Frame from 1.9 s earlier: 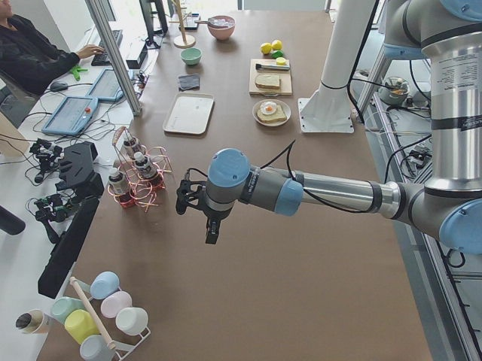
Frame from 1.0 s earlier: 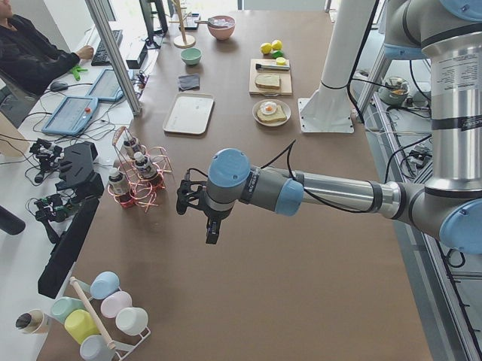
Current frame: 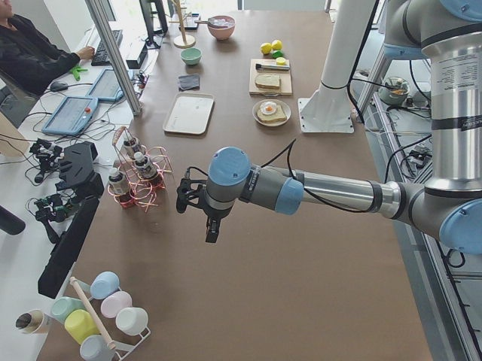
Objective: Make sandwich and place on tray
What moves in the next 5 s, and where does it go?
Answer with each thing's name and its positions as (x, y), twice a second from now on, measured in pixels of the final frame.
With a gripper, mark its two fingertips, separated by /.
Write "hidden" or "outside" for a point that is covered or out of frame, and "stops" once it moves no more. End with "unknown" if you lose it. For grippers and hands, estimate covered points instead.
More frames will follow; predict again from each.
robot's left gripper: (210, 237)/(214, 210) (209, 237)/(213, 210) (209, 237)/(213, 210) (208, 237)/(212, 210) (208, 237)/(212, 209) (209, 237)/(213, 210) (210, 237)/(214, 210) (210, 237)/(214, 210) (209, 237)/(213, 210) (208, 235)/(212, 208) (203, 227)/(207, 201)

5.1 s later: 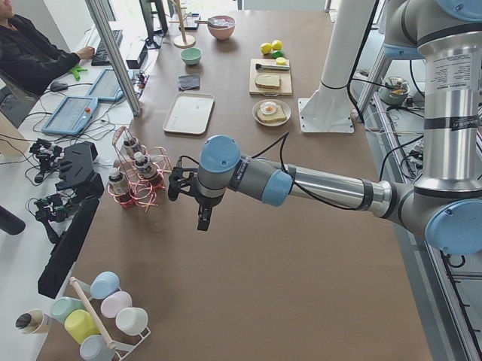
robot's left gripper: (202, 226)/(206, 199) (200, 211)/(204, 186) (202, 191)/(205, 168) (205, 168)/(205, 146) (212, 143)/(211, 123) (221, 132)/(218, 114) stops
robot's right gripper: (236, 0)/outside (234, 3)/outside (236, 6)/(235, 1) (236, 12)/(235, 9) (238, 29)/(239, 27) (249, 50)/(250, 47) (264, 66)/(264, 62) (270, 74)/(270, 69) (269, 76)/(268, 71) (269, 78)/(268, 74) (268, 78)/(268, 76)

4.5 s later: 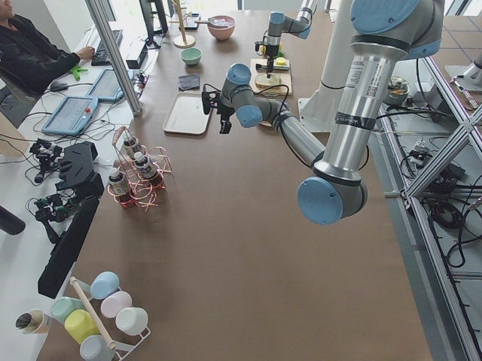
plain bread slice: (267, 80) (267, 80) (266, 79) (268, 84) (270, 91) (270, 97) (269, 102) (268, 105) hidden hidden hidden
robot's left gripper: (221, 133)/(219, 115) (222, 133)/(219, 115) (222, 132)/(219, 115) (222, 132)/(219, 115) (221, 133)/(219, 115) (223, 133)/(220, 116) (224, 134)/(221, 116) (225, 133)/(222, 116) (232, 128)/(229, 111) (254, 124)/(250, 108) (269, 124)/(266, 113)
robot's right gripper: (269, 78)/(268, 74) (268, 78)/(268, 76) (268, 76)/(268, 75) (268, 72)/(268, 72) (270, 84)/(269, 84) (273, 96)/(272, 96) (270, 102)/(270, 102) (269, 100)/(268, 98) (264, 88)/(263, 87) (250, 70)/(251, 69) (242, 56)/(244, 56)

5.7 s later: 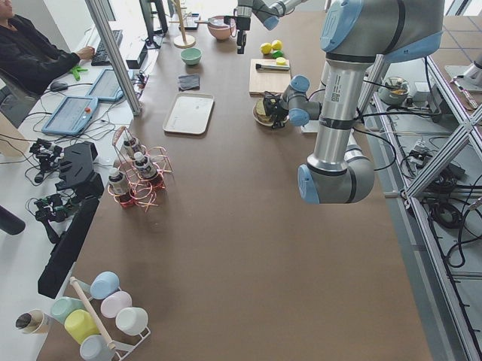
plain bread slice: (268, 109) (266, 109) (262, 106) (249, 98) (231, 96) (207, 99) (187, 103) (185, 106) stops
round white plate: (271, 113) (270, 112) (266, 110) (253, 103) (235, 101) (211, 104) (191, 107) (189, 110) stops
bread slice with fried egg: (271, 113) (269, 113) (265, 111) (252, 102) (234, 100) (210, 104) (190, 107) (188, 110) stops
robot's left gripper: (272, 128)/(270, 121) (273, 128)/(272, 124) (272, 124)/(272, 123) (265, 114)/(265, 113) (232, 115)/(232, 114) (209, 116)/(209, 115) (200, 118)/(200, 118) (198, 122)/(198, 121) (197, 122)/(193, 115) (207, 120)/(199, 106) (214, 114)/(209, 100)
robot's right gripper: (240, 55)/(243, 54) (240, 55)/(242, 55) (239, 55)/(242, 55) (239, 55)/(242, 55) (239, 55)/(242, 55) (239, 55)/(242, 55) (238, 56)/(241, 56) (238, 58)/(241, 57) (238, 59)/(241, 58) (237, 56)/(240, 56) (231, 48)/(235, 45)

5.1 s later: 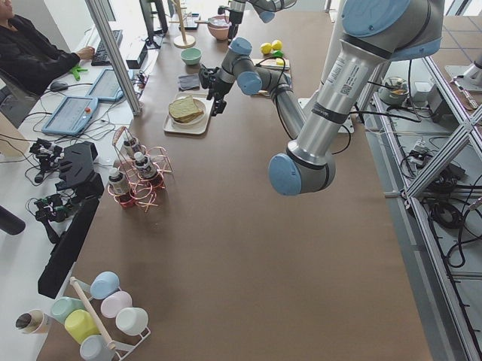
robot's left gripper: (213, 116)/(208, 101) (193, 125)/(194, 110) (180, 168)/(186, 147) (188, 231)/(196, 204) (197, 270)/(204, 242) (189, 259)/(195, 231) (187, 251)/(193, 223) (188, 251)/(193, 223) (190, 252)/(195, 224) stops
robot's right gripper: (230, 45)/(234, 42) (229, 28)/(229, 19) (235, 16)/(233, 7) (241, 6)/(240, 0) stops

